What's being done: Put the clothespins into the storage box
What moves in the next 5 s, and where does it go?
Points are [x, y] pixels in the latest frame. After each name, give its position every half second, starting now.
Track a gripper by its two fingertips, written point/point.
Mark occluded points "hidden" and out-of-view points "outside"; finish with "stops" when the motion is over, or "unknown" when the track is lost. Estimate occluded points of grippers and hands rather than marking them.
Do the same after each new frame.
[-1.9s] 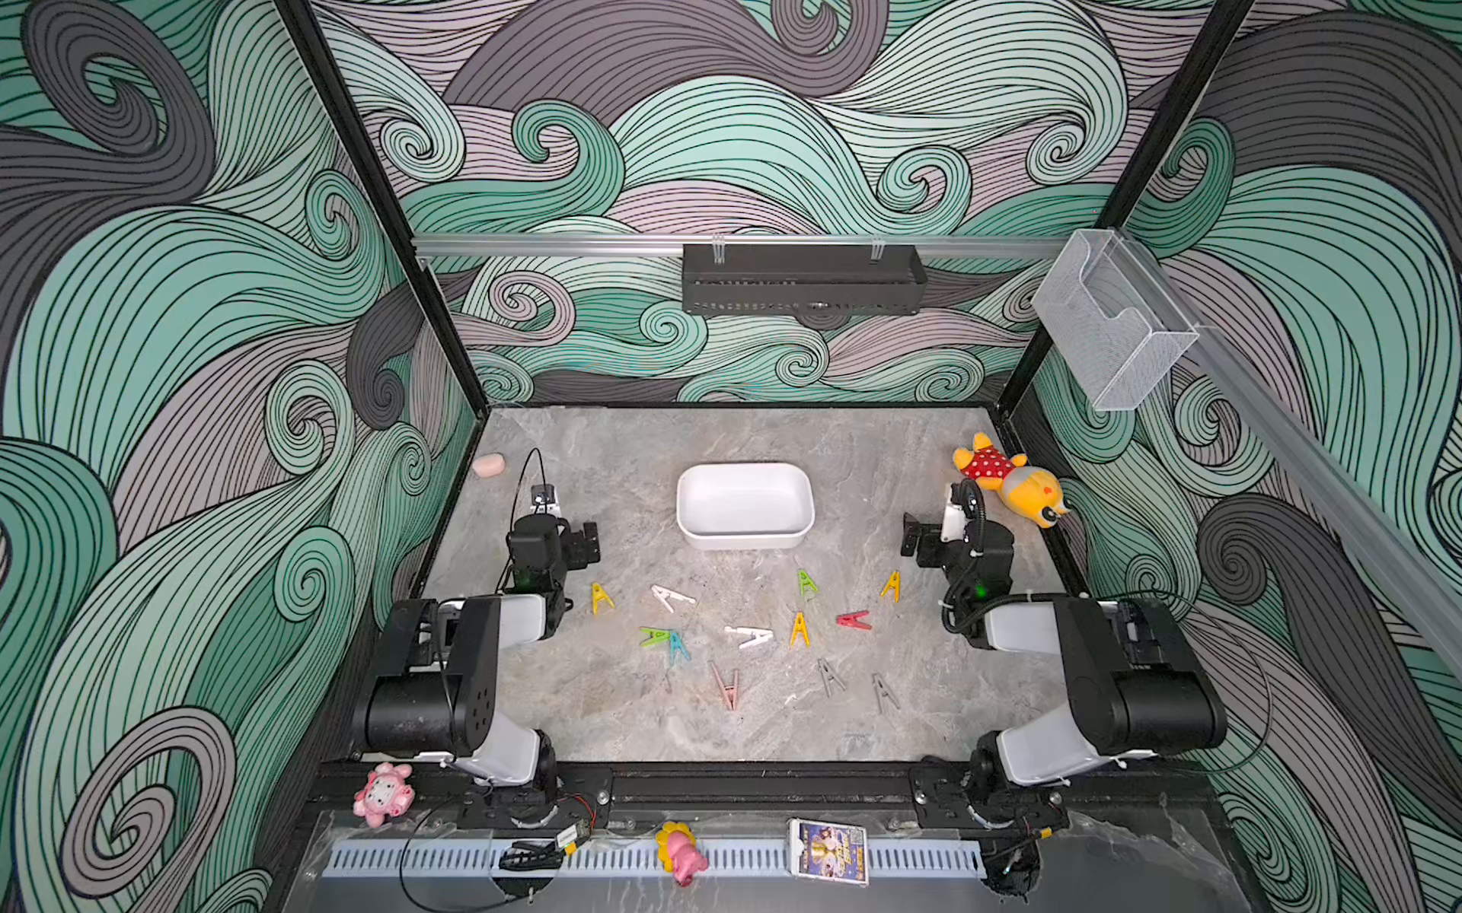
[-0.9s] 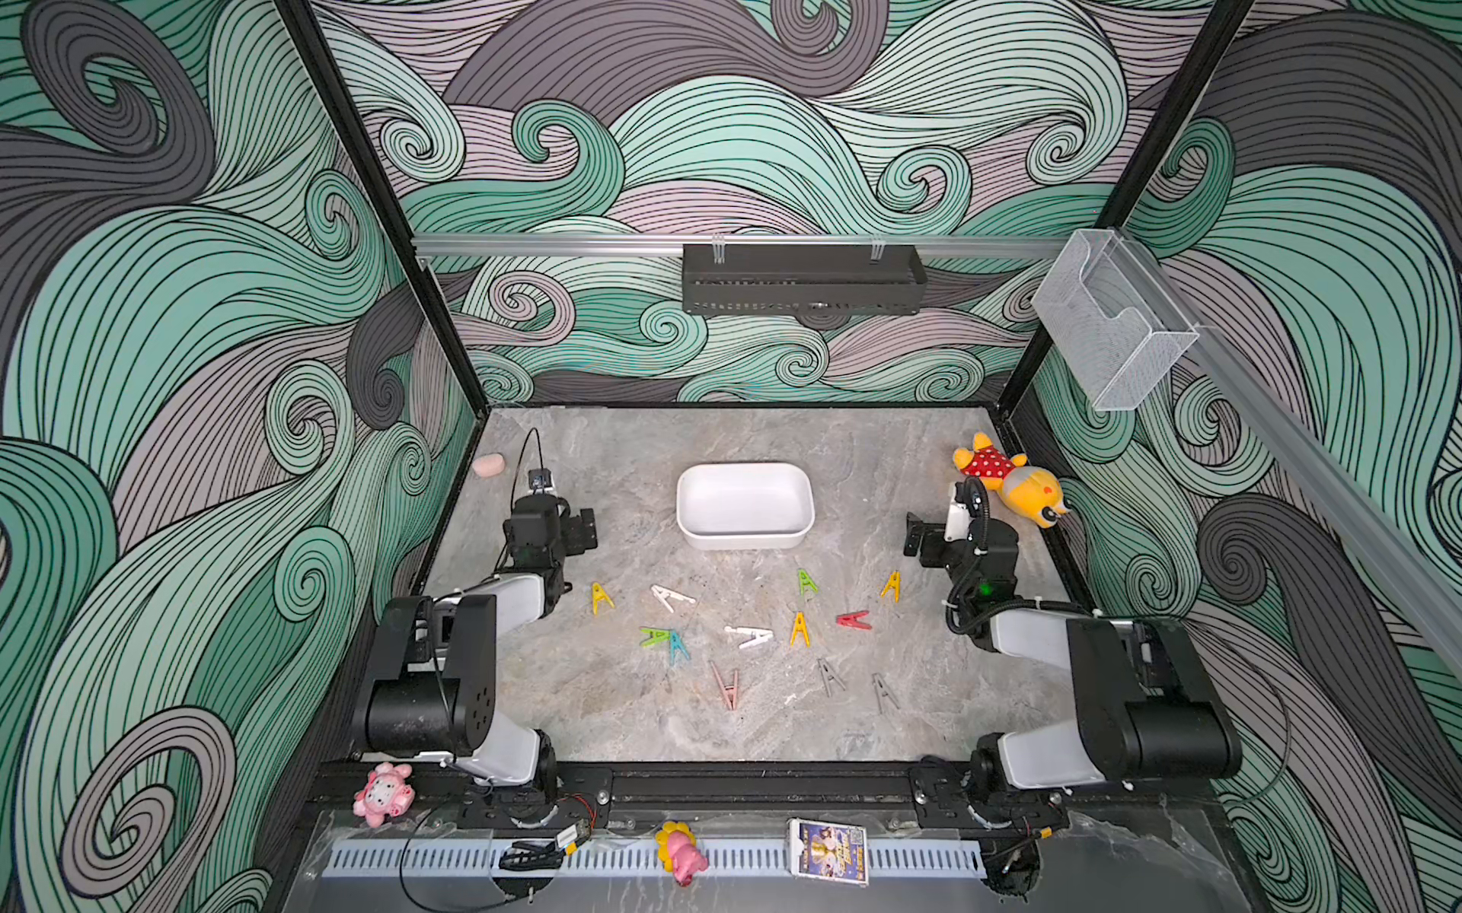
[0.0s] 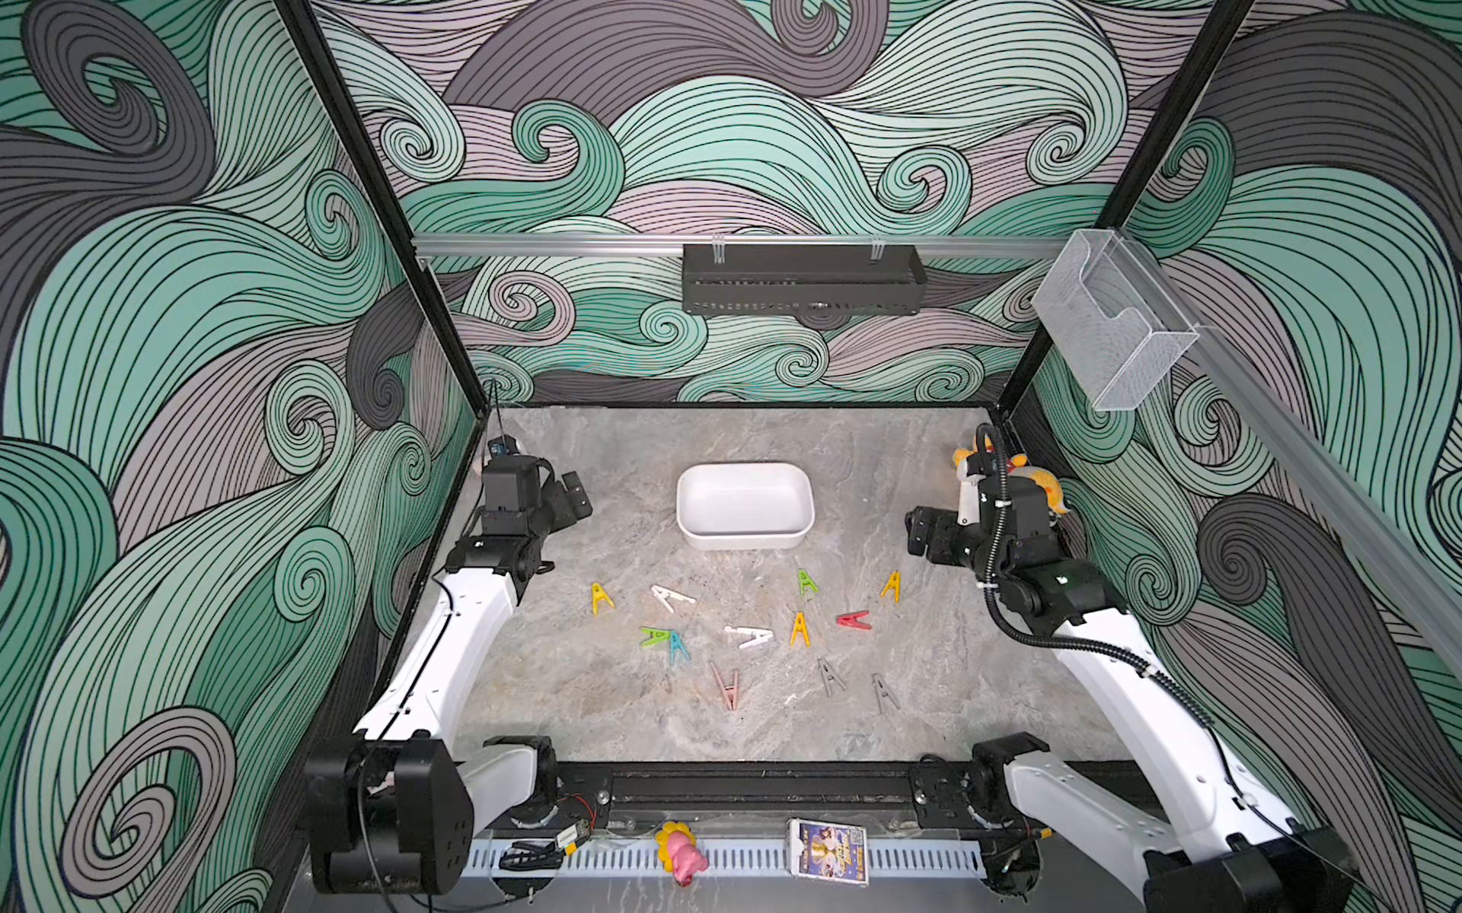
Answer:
yellow clothespin: [891, 587] [891, 587] [891, 588] [891, 589] hidden hidden hidden hidden hidden [763, 475] [759, 503]
robot's left gripper: [520, 506]/[575, 484] [543, 518]/[595, 493] [549, 519]/[598, 492] [548, 518]/[597, 491] [546, 519]/[595, 491] [540, 519]/[590, 492] [541, 518]/[590, 491] [542, 515]/[591, 489] [540, 512]/[590, 486] [532, 511]/[584, 485] [527, 513]/[580, 487]
robot's right gripper: [909, 518]/[963, 525] [890, 584]/[936, 599] [877, 584]/[913, 595] [877, 582]/[907, 591] [880, 589]/[904, 596] [882, 595]/[900, 600] [887, 596]/[897, 599] [885, 592]/[895, 594] [852, 516]/[863, 518] [764, 485]/[775, 486] [751, 513]/[762, 513]

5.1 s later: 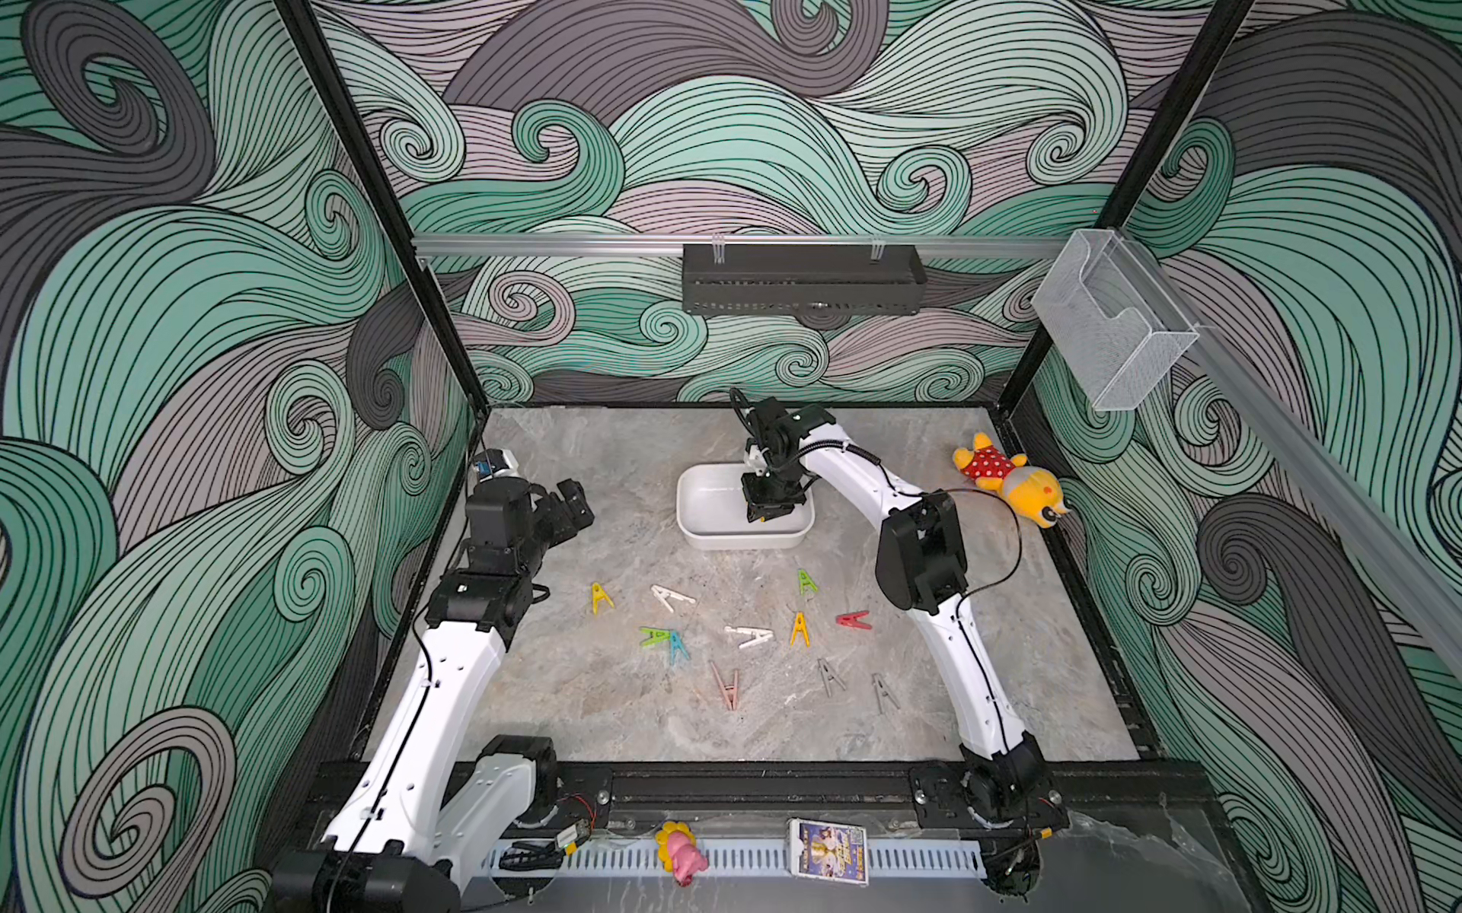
yellow clothespin: [601, 598] [601, 598] [601, 598] [601, 598] [601, 598] [601, 598] [601, 598] [600, 599] [599, 602] [605, 593] [635, 546]
robot's left gripper: [525, 511]/[578, 486] [522, 513]/[576, 487] [521, 508]/[577, 483] [551, 539]/[596, 522] [572, 617]/[611, 600] [580, 621]/[617, 604] [582, 605]/[617, 591] [584, 605]/[615, 594] [592, 604]/[608, 598] [593, 604]/[605, 600] [605, 565]/[616, 560]
robot's right gripper: [751, 518]/[763, 517] [752, 519]/[769, 517] [749, 515]/[774, 512] [748, 449]/[776, 444] [760, 516]/[789, 506] [749, 514]/[776, 505] [746, 516]/[773, 508] [751, 533]/[778, 524] stops

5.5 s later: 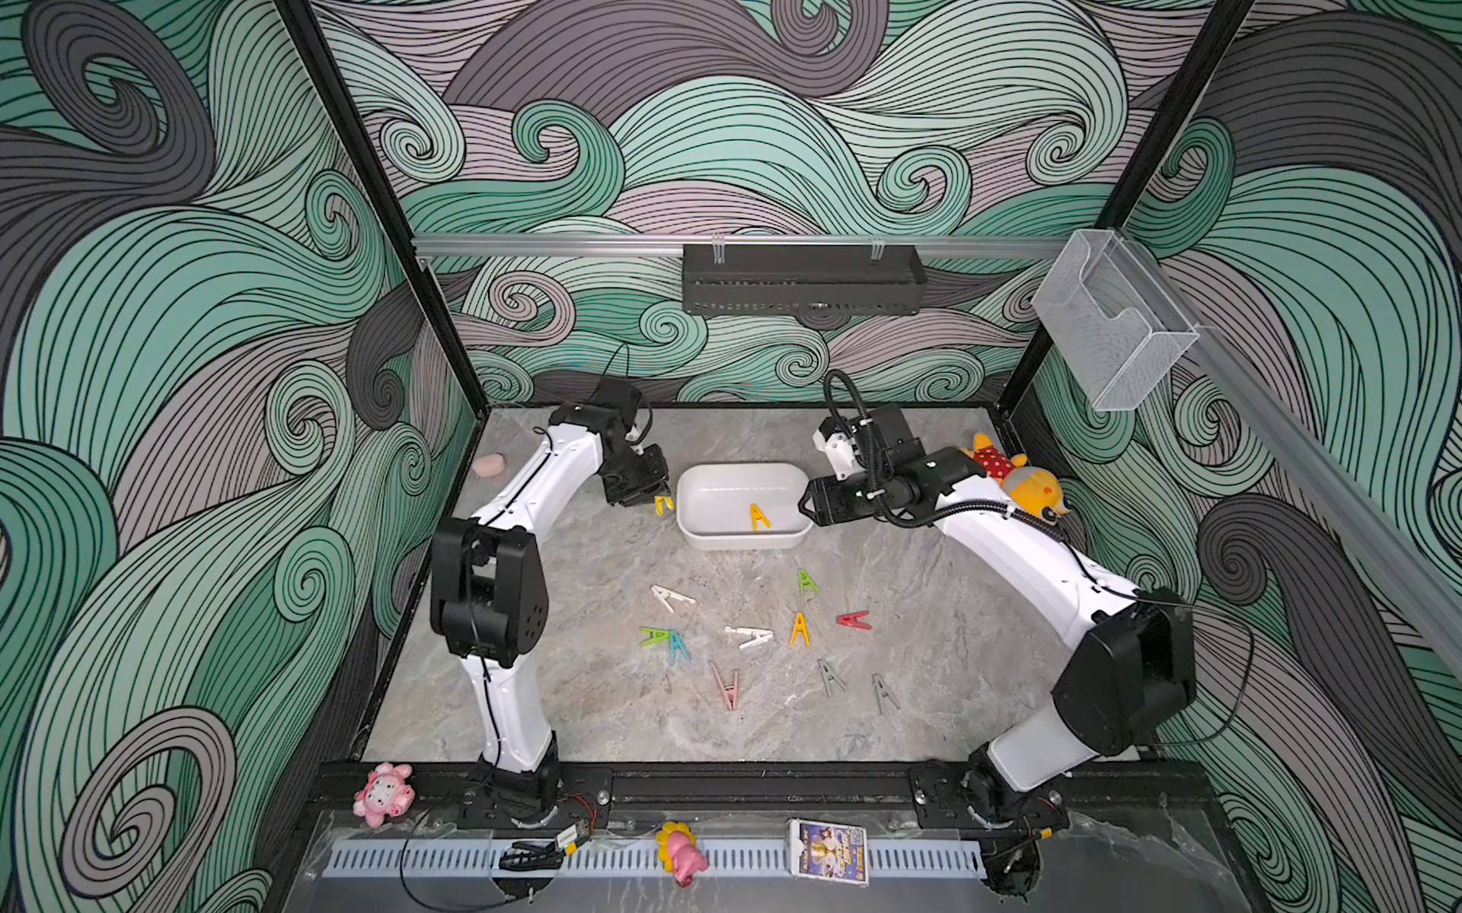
yellow clothespin: [662, 502] [722, 488] [718, 505] [719, 519] stops
gray clothespin: [884, 692] [884, 692] [884, 692] [884, 692] [884, 692] [884, 692] [884, 692] [884, 693] [884, 694] [880, 692] [852, 649]
robot's left gripper: [659, 500]/[670, 495] [719, 485]/[730, 481] [718, 505]/[729, 503] [712, 509]/[729, 506] [710, 494]/[734, 490] [693, 481]/[723, 477] [667, 506]/[698, 501] [664, 510]/[694, 504] stops
robot's right gripper: [800, 508]/[827, 503] [837, 523]/[866, 520] [855, 561]/[885, 560] [856, 569]/[886, 570] [863, 583]/[893, 584] [868, 633]/[908, 634] [877, 697]/[918, 699] [862, 693]/[899, 693] [865, 697]/[894, 698] [872, 697]/[885, 698] [848, 649]/[860, 649]

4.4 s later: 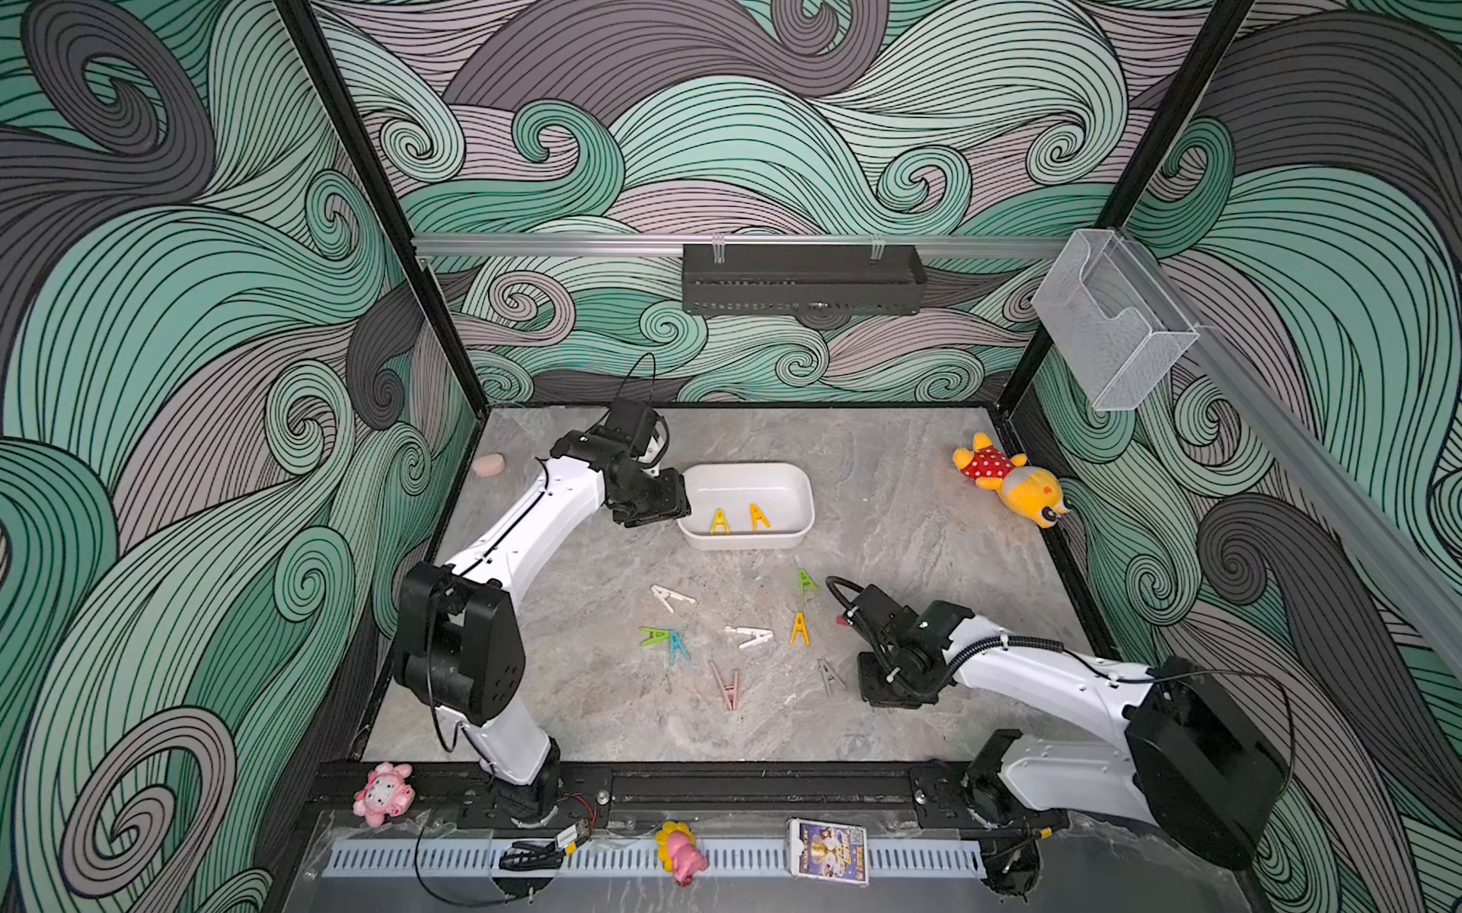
gray clothespin: [884, 696] [863, 673] [806, 552] [772, 520] [758, 517] stops
robot's left gripper: [660, 517]/[690, 510] [659, 515]/[689, 508] [643, 506]/[673, 499] [622, 520]/[654, 512] [616, 532]/[648, 524] [615, 537]/[647, 530] [637, 590]/[669, 592] [646, 621]/[676, 632] [659, 620]/[690, 626] [664, 650]/[693, 644] [663, 651]/[691, 641]
robot's right gripper: [872, 697]/[886, 698] [854, 667]/[866, 667] [798, 540]/[810, 539] [756, 516]/[768, 514] [750, 514]/[763, 512] [748, 513]/[765, 510] [752, 479]/[777, 473] [786, 530]/[815, 522] [788, 534]/[817, 527] [794, 542]/[822, 535] [792, 546]/[819, 540]

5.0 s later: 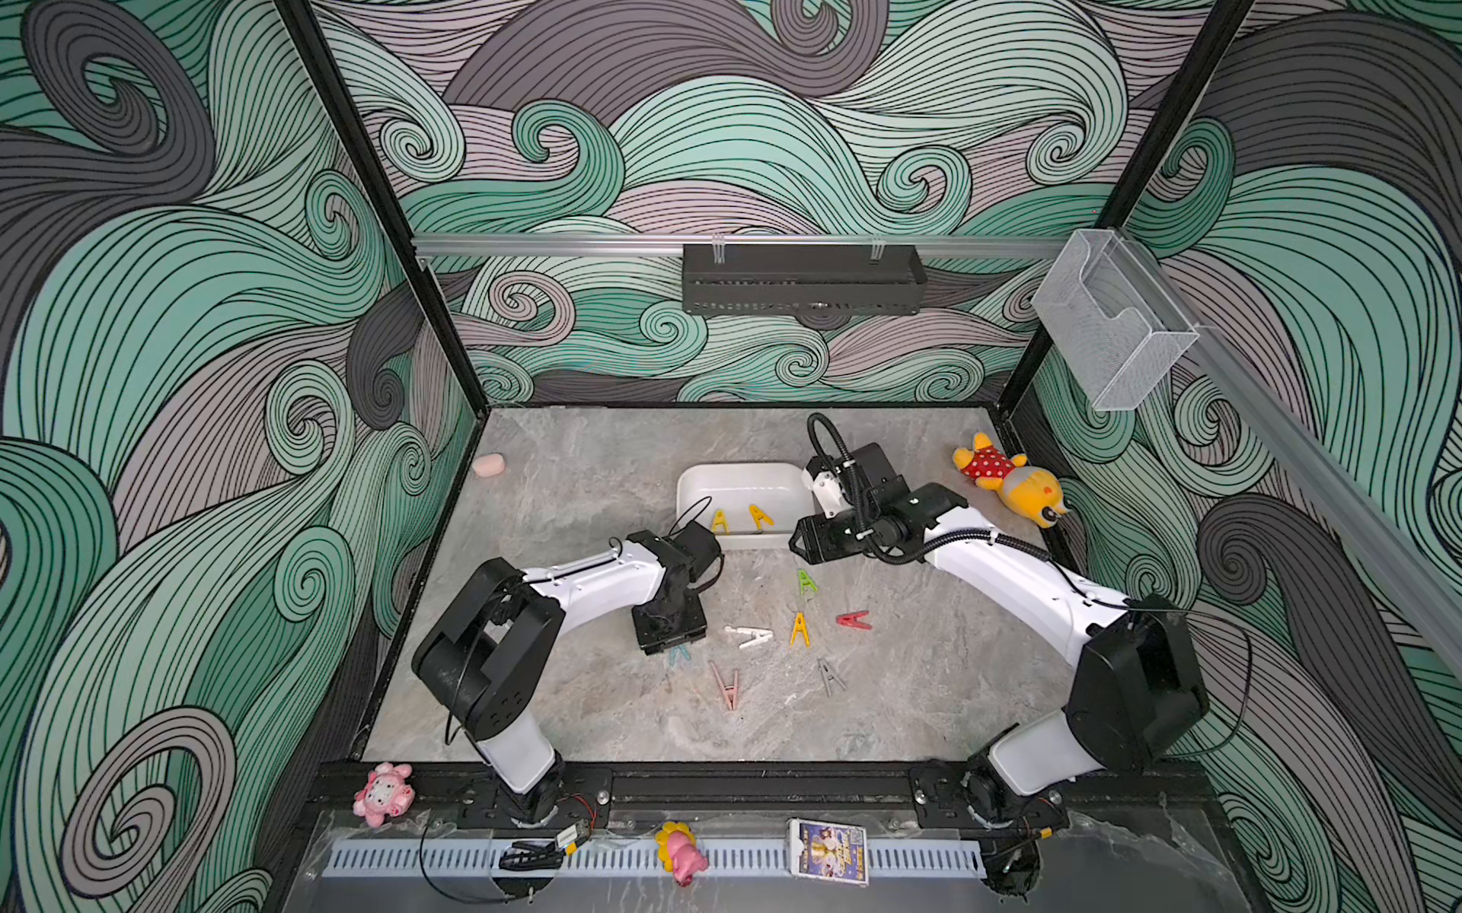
teal clothespin: [676, 646] [679, 651] [679, 653] [683, 606] [696, 562] [724, 525] [739, 509] [736, 521] stops
robot's left gripper: [663, 651]/[691, 641] [668, 650]/[686, 643] [671, 651]/[679, 647] [666, 640]/[675, 636] [704, 520]/[713, 516] [741, 475]/[749, 472] [737, 505]/[745, 502] [724, 516]/[746, 510] [720, 487]/[743, 482] [693, 501]/[719, 497] [675, 499]/[701, 493]
robot's right gripper: [792, 546]/[819, 540] [796, 549]/[823, 543] [797, 550]/[824, 544] [795, 541]/[822, 535] [802, 544]/[829, 538] [835, 568]/[865, 562] [838, 597]/[869, 590] [835, 630]/[866, 619] [834, 660]/[866, 648] [824, 686]/[857, 671] [822, 687]/[849, 674]

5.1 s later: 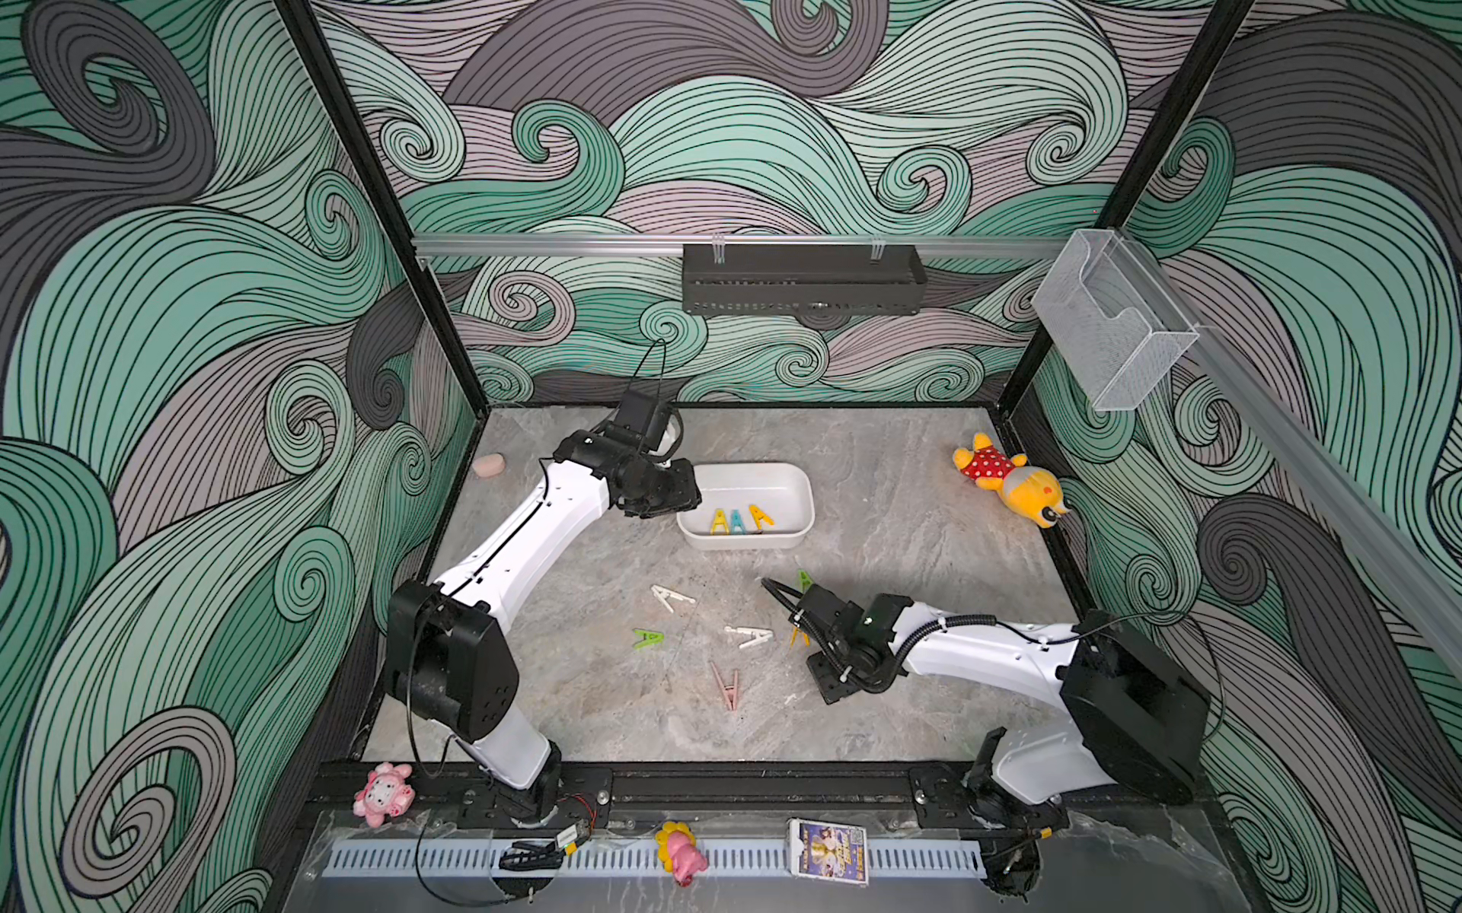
robot's left gripper: [675, 503]/[700, 498] [675, 504]/[701, 498] [674, 505]/[699, 498] [670, 508]/[695, 501] [651, 518]/[676, 510] [615, 541]/[642, 533] [610, 575]/[641, 569] [613, 576]/[644, 570] [611, 582]/[643, 577] [632, 592]/[664, 596] [656, 616]/[682, 635]
robot's right gripper: [821, 686]/[847, 674] [813, 676]/[829, 668] [819, 679]/[833, 673] [828, 682]/[837, 678] [806, 597]/[814, 594] [766, 484]/[774, 482] [749, 507]/[756, 505] [745, 511]/[752, 509] [741, 513]/[758, 508] [755, 473]/[775, 469] [787, 497]/[808, 497]

